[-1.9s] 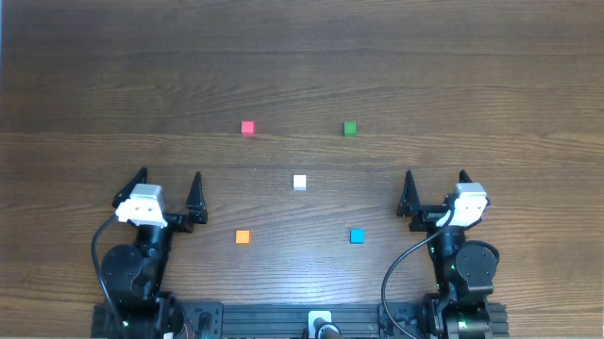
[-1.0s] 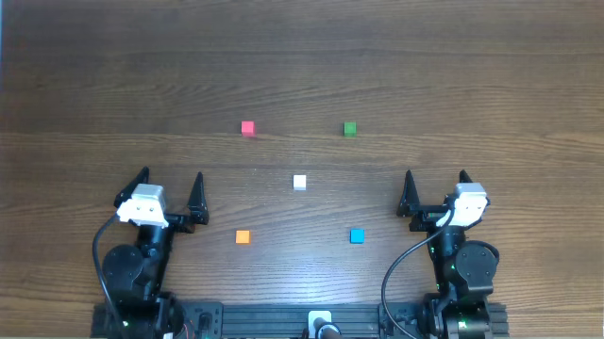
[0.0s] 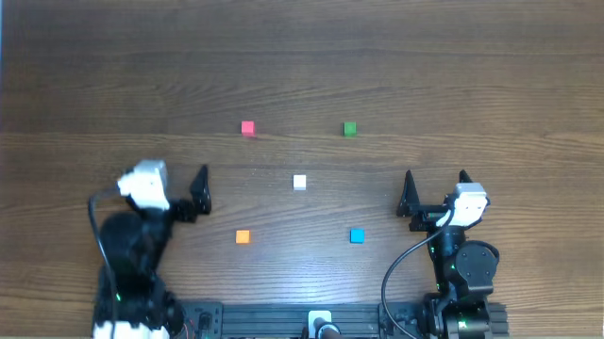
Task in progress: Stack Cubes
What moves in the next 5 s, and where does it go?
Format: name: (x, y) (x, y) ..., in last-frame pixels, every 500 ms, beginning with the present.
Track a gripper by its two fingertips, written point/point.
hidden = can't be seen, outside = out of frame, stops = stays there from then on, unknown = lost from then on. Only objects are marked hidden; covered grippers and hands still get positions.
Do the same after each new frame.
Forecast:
left gripper: (151, 161)/(206, 164) (191, 123)/(245, 128) (218, 108)/(268, 114) (226, 120)/(265, 125) (232, 125)/(263, 128) (237, 127)/(261, 129) (240, 126)/(257, 128) (261, 126)/(277, 129) (302, 153)/(318, 155) (304, 162)/(320, 165) (297, 167)/(313, 170)

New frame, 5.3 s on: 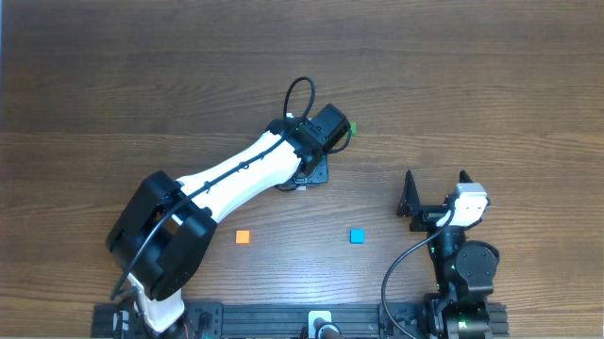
left gripper: (295, 171)/(311, 174) (294, 174)/(310, 177) (292, 176)/(309, 179) (281, 180)/(303, 184) (263, 188)/(293, 192) (245, 195)/(283, 200) (236, 207)/(276, 212) (233, 222)/(272, 227) (231, 235)/(267, 239) (233, 236)/(258, 239) (234, 236)/(252, 239)

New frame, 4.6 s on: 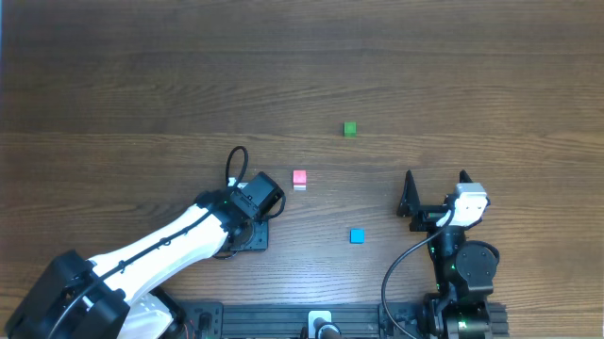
left gripper: (233, 236)/(256, 239) (234, 236)/(251, 239) (249, 210)/(266, 213) (265, 184)/(281, 187) (288, 169)/(304, 172) stops

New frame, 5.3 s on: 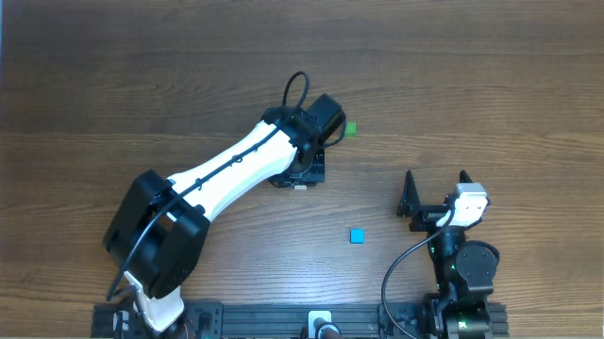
left gripper: (292, 171)/(308, 174) (292, 171)/(309, 174) (279, 172)/(319, 176) (220, 157)/(266, 157) (160, 142)/(212, 138) (114, 133)/(171, 126) (123, 149)/(179, 145) (132, 165)/(186, 165) stops
right gripper: (409, 169)/(462, 169) (409, 169)/(462, 169) (409, 169)/(462, 169) (409, 169)/(462, 169) (409, 169)/(462, 169) (409, 169)/(462, 169) (409, 169)/(462, 169) (409, 169)/(462, 169) (409, 169)/(463, 169) (409, 168)/(462, 168) (406, 158)/(459, 156)

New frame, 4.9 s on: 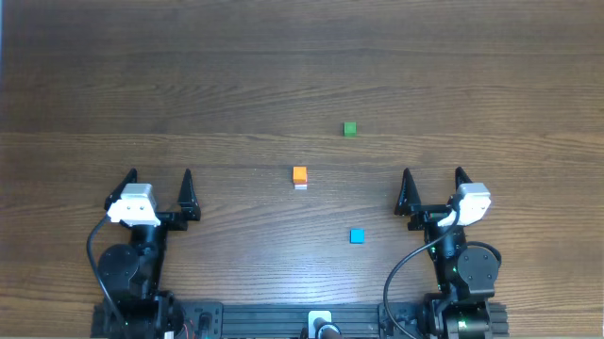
right gripper: (406, 168)/(459, 167) (406, 118)/(459, 115) (348, 110)/(400, 108) (328, 121)/(375, 119) (332, 128)/(376, 127) (339, 128)/(369, 128) (342, 128)/(363, 128) (342, 128)/(359, 128) (342, 128)/(358, 128) (342, 128)/(358, 128) (327, 133)/(343, 133)

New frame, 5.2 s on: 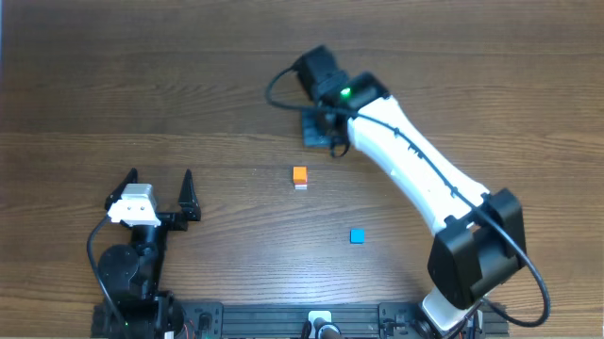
right gripper: (317, 136)/(333, 136) (307, 148)/(323, 148) (297, 160)/(313, 160) (290, 169)/(306, 169) (290, 170)/(306, 170) (290, 170)/(306, 170) (290, 170)/(306, 170) (289, 171)/(306, 171) (281, 171)/(312, 171) (283, 176)/(333, 176) (299, 183)/(354, 183)

